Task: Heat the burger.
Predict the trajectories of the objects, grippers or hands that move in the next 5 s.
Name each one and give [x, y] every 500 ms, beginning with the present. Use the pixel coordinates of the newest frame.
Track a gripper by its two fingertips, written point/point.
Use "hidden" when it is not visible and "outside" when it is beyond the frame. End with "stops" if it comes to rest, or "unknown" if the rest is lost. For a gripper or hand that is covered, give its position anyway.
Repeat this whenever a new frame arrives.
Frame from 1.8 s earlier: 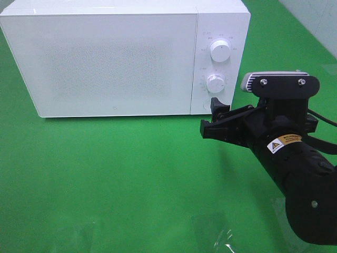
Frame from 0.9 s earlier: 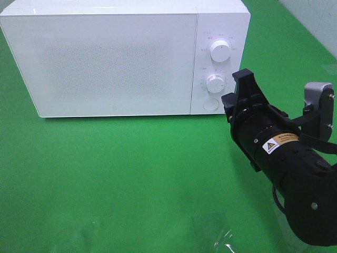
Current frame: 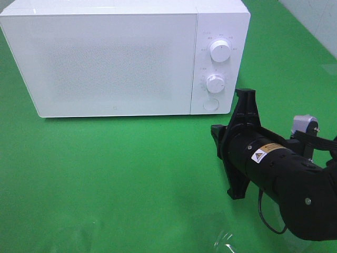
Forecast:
white microwave door: [104, 65] [104, 65] [104, 65] [104, 65] [104, 65] [104, 65] [104, 67] [94, 83] [66, 109] [46, 120] [43, 122]
right gripper: [215, 127]/[215, 133] [214, 119]/[214, 124] [213, 111]/[213, 116] [212, 105]/[212, 109] [210, 102]/[210, 106] [210, 101]/[210, 105] [209, 101]/[209, 105] [208, 102]/[208, 106] [208, 102]/[208, 106] [208, 102]/[208, 106] [208, 117]/[209, 122]

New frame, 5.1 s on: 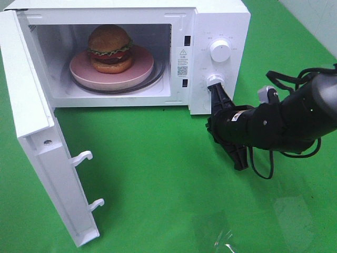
right gripper: [207, 121]/[209, 126] [209, 142]/[212, 147] [217, 163]/[221, 166] [223, 157]/[227, 160] [211, 143]/[215, 144] [189, 124]/[193, 127] [167, 104]/[172, 111] [149, 97]/[153, 109] [130, 90]/[135, 108] [122, 87]/[127, 110] [118, 86]/[122, 111]

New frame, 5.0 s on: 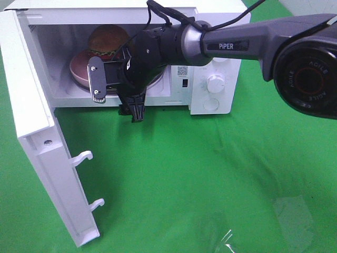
pink plate: [112, 67] [116, 70] [116, 73] [120, 79] [125, 85] [142, 97] [167, 106] [205, 109] [244, 112] [283, 115] [323, 116]
burger: [110, 49] [116, 51] [115, 55] [117, 60] [117, 66] [134, 75] [159, 80] [196, 78] [233, 77] [272, 78] [315, 80]
right gripper: [118, 86]/[122, 111] [121, 90]/[123, 97] [123, 93]/[125, 99] [134, 97]/[136, 103] [145, 104]/[146, 109] [167, 116]/[168, 122] [194, 127]/[196, 135] [230, 139]/[233, 148] [265, 150]/[270, 162] outside outside

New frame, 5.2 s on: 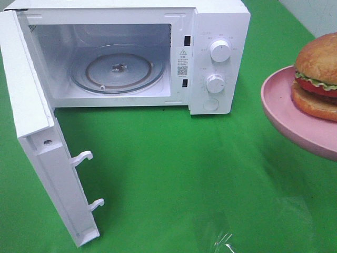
pink plate: [336, 112] [336, 104] [335, 97] hidden hidden hidden hidden hidden hidden [336, 178] [336, 185]
right gripper: outside outside outside outside [336, 142]/[336, 150] [336, 140]/[336, 148] [336, 148]/[336, 156] [336, 161]/[336, 169] [329, 171]/[330, 179] [315, 184]/[314, 192] [310, 191]/[308, 199]

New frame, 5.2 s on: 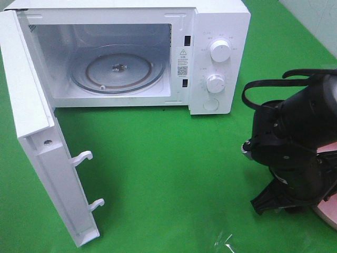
right gripper: [308, 193]/[305, 201] [308, 178]/[284, 189] [324, 190]/[292, 198] outside outside outside outside outside outside outside outside

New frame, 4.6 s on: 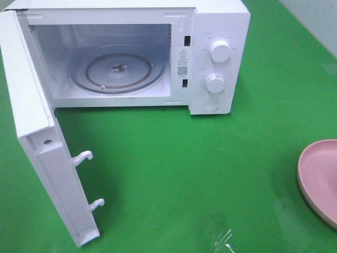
white microwave door: [43, 122] [43, 122] [43, 122] [43, 122] [43, 122] [49, 119] [68, 109] [91, 93] [100, 79] [104, 69] [104, 66]
left gripper: outside outside outside outside outside [17, 94]/[19, 100] [42, 93]/[44, 99] [72, 87]/[74, 93] [102, 71]/[104, 76] [128, 57]/[130, 62] [140, 52]/[142, 57]

